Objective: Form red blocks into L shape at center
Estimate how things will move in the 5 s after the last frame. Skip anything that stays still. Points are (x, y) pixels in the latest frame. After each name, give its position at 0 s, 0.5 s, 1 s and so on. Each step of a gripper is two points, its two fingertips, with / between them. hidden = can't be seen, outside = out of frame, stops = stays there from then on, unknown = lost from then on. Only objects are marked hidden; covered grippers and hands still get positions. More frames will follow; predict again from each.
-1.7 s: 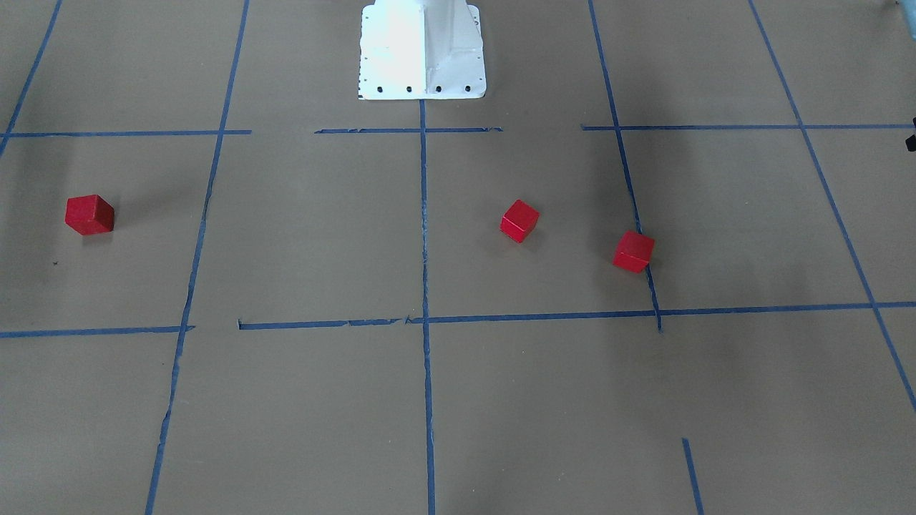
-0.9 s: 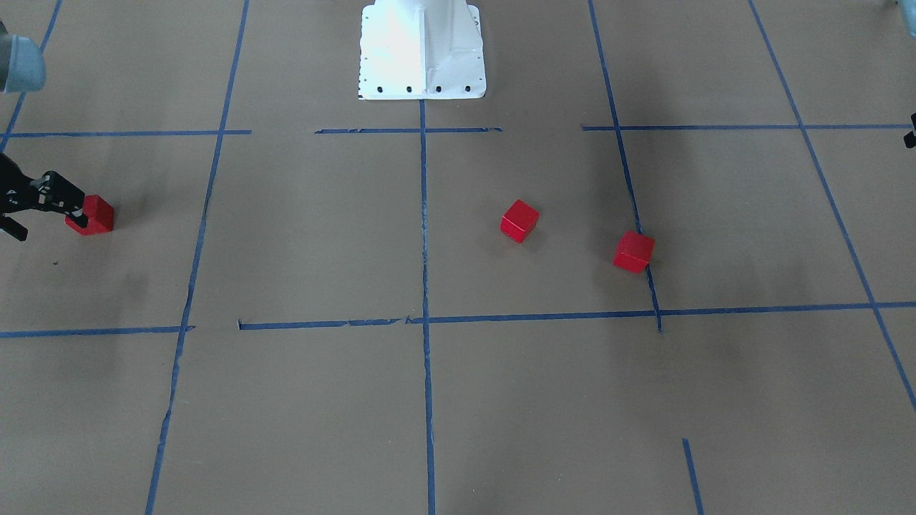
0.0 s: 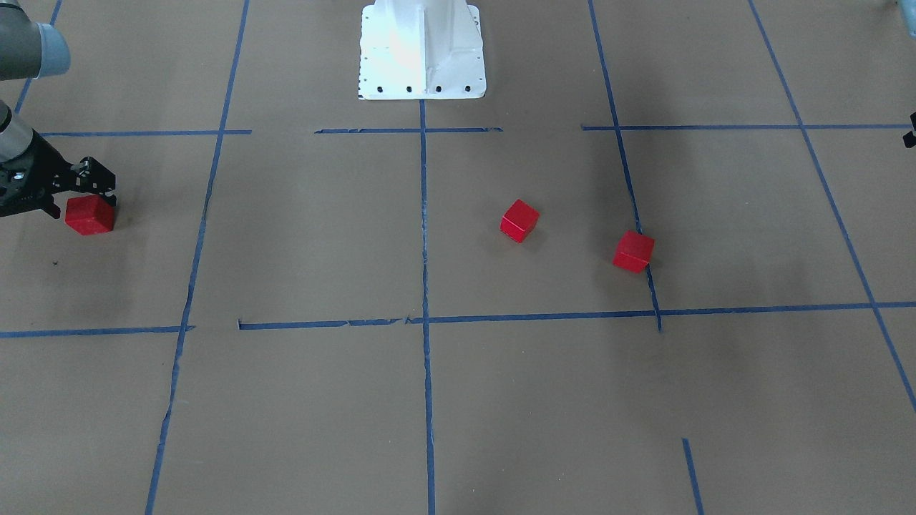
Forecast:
red block: (89, 215) (120, 222) (152, 230) (267, 231) (386, 232) (413, 226) (426, 222) stops
robot's left gripper: outside/(909, 143) outside/(909, 143) outside/(909, 143) outside/(909, 143) outside/(909, 144) outside/(909, 144) outside/(909, 144) outside/(909, 144) outside/(910, 145) outside outside/(891, 191)
robot's right gripper: (117, 204)/(65, 215) (118, 209)/(88, 215) (168, 222)/(137, 230) (295, 219)/(263, 225) (405, 228)/(375, 230) (437, 225)/(408, 226) (444, 219)/(416, 219) (451, 218)/(408, 218) (454, 219)/(404, 221) (402, 251)/(345, 255) (237, 301)/(170, 315)

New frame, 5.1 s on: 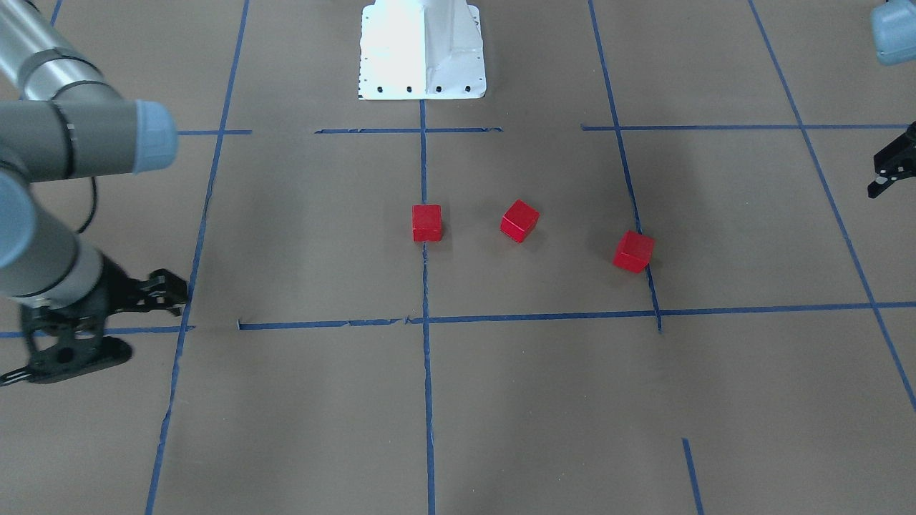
red block: (520, 220) (520, 220) (520, 220) (520, 220) (520, 220) (518, 225) (517, 230) (515, 235) (484, 255) hidden hidden
robot's left gripper: outside/(873, 194) (789, 236)/(734, 204) (661, 237)/(616, 200) (576, 231)/(536, 200) (556, 234)/(516, 205) (542, 229)/(503, 202) (530, 235)/(502, 216) (529, 242)/(502, 232) (502, 261)/(472, 257) (459, 273)/(429, 273) (446, 262)/(417, 262)
robot's right gripper: (183, 310)/(113, 328) outside outside outside outside stops

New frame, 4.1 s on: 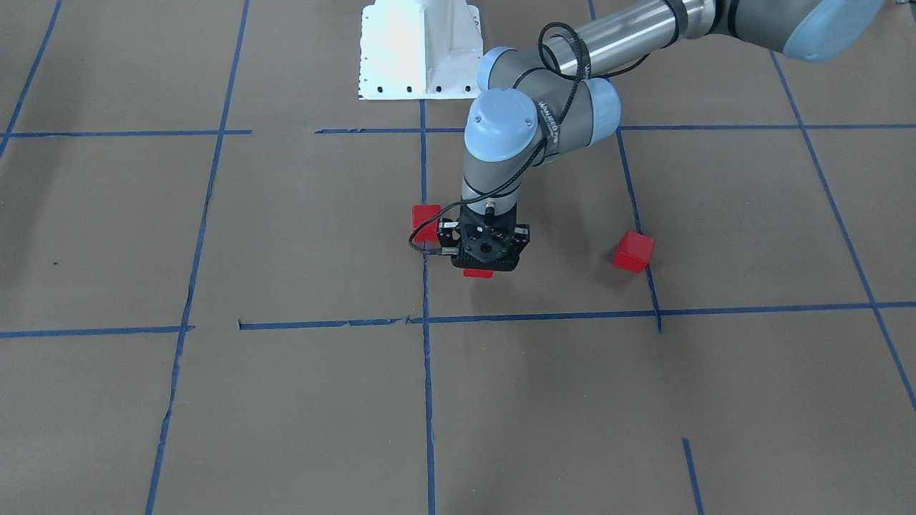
robot's left gripper: (493, 265)/(463, 262) (455, 272)/(425, 272) (445, 261)/(416, 260) (446, 258)/(417, 258) (443, 253)/(415, 254) (442, 251)/(414, 251) (442, 250)/(414, 251) (442, 250)/(414, 251) (445, 250)/(413, 251) (450, 247)/(401, 248) (452, 246)/(400, 247)

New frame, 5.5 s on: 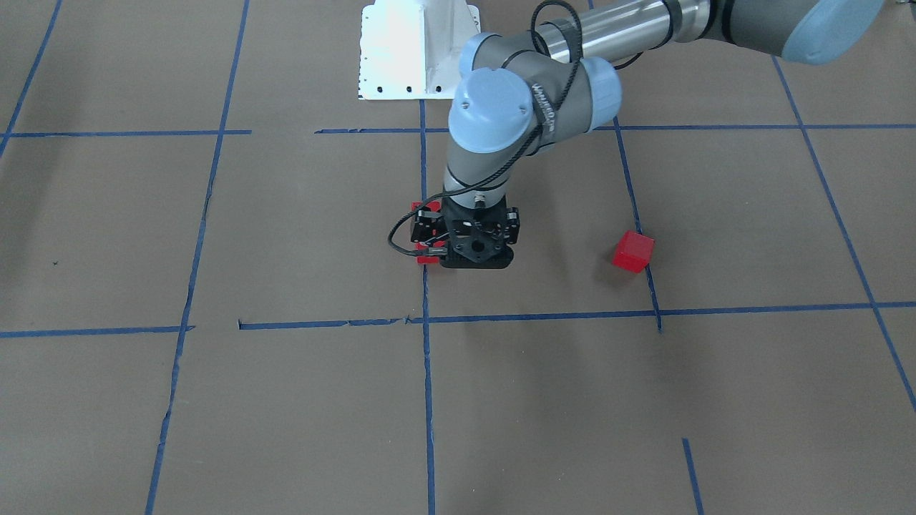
red block: (633, 252) (633, 252) (633, 252) (631, 252) (627, 251) (622, 251) (610, 250) (572, 249) (538, 247) (511, 245) (483, 242)
robot's left gripper: (488, 252)/(433, 250) (606, 258)/(551, 245) (668, 265)/(616, 248) (671, 266)/(620, 250) (655, 256)/(608, 242) (646, 254)/(603, 241) (627, 254)/(599, 247) (593, 248)/(566, 254) (542, 235)/(526, 255) (504, 230)/(497, 256) (477, 228)/(471, 254)

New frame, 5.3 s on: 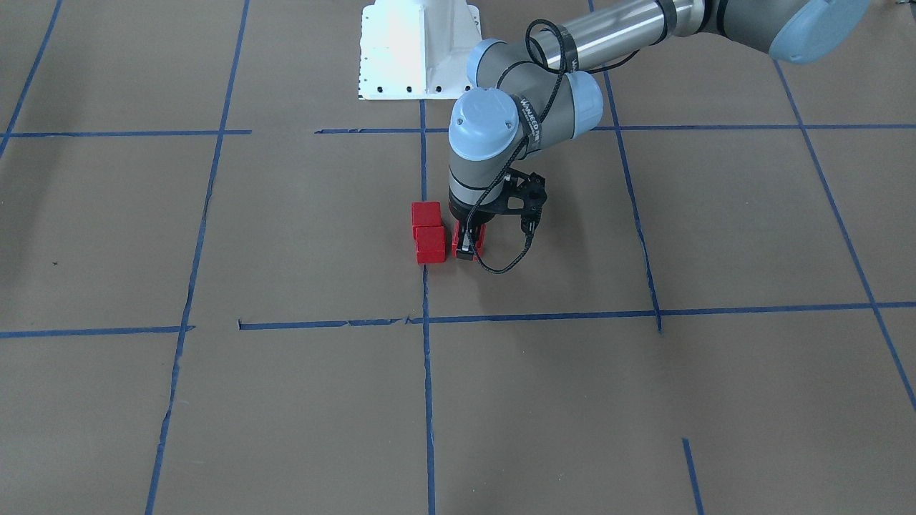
robot's left gripper: (472, 228)/(467, 254) (468, 230)/(467, 256) (466, 230)/(467, 256) (464, 228)/(465, 254) (462, 228)/(463, 254) (461, 230)/(462, 256) (460, 230)/(460, 256) (459, 230)/(459, 256) (460, 230)/(460, 255) (465, 216)/(455, 258) (469, 201)/(456, 245)

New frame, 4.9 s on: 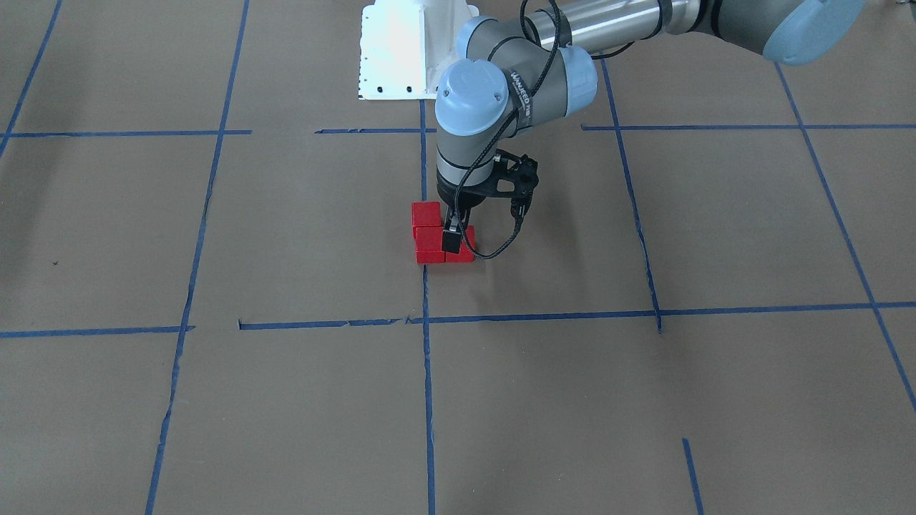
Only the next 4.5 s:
robot's left gripper: (466, 204)/(454, 248) (536, 190)/(512, 230) (681, 203)/(636, 226) (894, 209)/(835, 212) outside outside/(914, 157) outside/(908, 159) outside/(907, 156) outside/(903, 148) outside/(902, 146)

